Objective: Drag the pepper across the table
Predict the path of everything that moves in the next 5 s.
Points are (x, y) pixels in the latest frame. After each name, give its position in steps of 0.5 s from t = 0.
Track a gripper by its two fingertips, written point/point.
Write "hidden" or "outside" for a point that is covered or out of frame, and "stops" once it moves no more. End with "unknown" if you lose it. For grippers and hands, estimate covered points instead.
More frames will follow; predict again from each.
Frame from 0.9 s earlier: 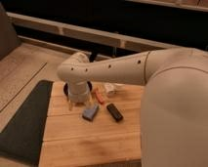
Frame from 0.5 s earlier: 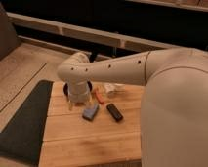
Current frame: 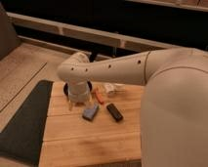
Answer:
robot's right gripper: (72, 110)/(92, 107) (72, 110)/(92, 107) (72, 110)/(92, 107) (71, 106)/(91, 103) (86, 90)/(105, 89) (90, 88)/(109, 88) (104, 87)/(121, 90) (107, 94)/(123, 96) (104, 96)/(121, 97) (96, 104)/(111, 101) (93, 104)/(107, 99)

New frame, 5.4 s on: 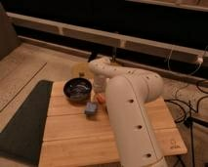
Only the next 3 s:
red chili pepper: (99, 97) (100, 92) (101, 87) (101, 80) (101, 73) (102, 67) (98, 61)
blue and green sponge: (91, 109) (86, 112) (82, 115) (80, 116) stops
robot's right gripper: (95, 102)/(104, 99) (100, 100)/(101, 100) (101, 91)/(102, 90) (99, 81)/(100, 80) (98, 76)/(99, 76) (102, 67)/(103, 66) (95, 62)/(96, 62)

